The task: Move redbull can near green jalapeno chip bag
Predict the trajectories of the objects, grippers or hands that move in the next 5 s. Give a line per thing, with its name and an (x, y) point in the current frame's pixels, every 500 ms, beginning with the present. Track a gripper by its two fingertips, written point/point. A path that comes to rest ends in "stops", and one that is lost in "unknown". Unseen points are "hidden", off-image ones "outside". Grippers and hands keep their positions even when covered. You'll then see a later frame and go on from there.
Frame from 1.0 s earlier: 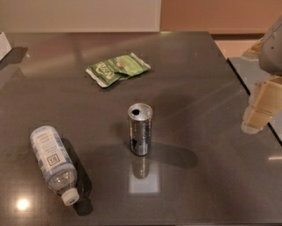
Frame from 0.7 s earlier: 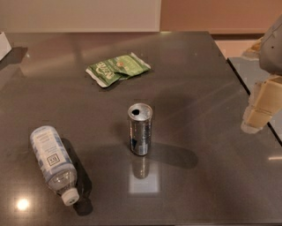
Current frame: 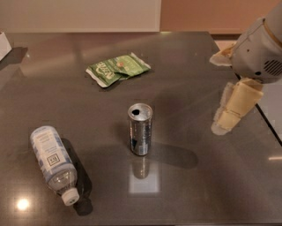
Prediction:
silver and blue Red Bull can: (140, 129) (140, 129) (140, 129) (140, 129) (140, 129) (141, 128) (141, 113) (141, 94) (141, 75) (143, 69) (145, 65)
robot gripper with beige fingers: (217, 131)/(211, 60) (185, 136)/(177, 68) (165, 144)/(156, 78) (152, 150)/(142, 86) (145, 151)/(134, 93) (137, 131)/(132, 107) (136, 115)/(133, 94) (135, 93)/(133, 76) (136, 73)/(134, 59) (138, 66)/(137, 54) (141, 62)/(140, 50)

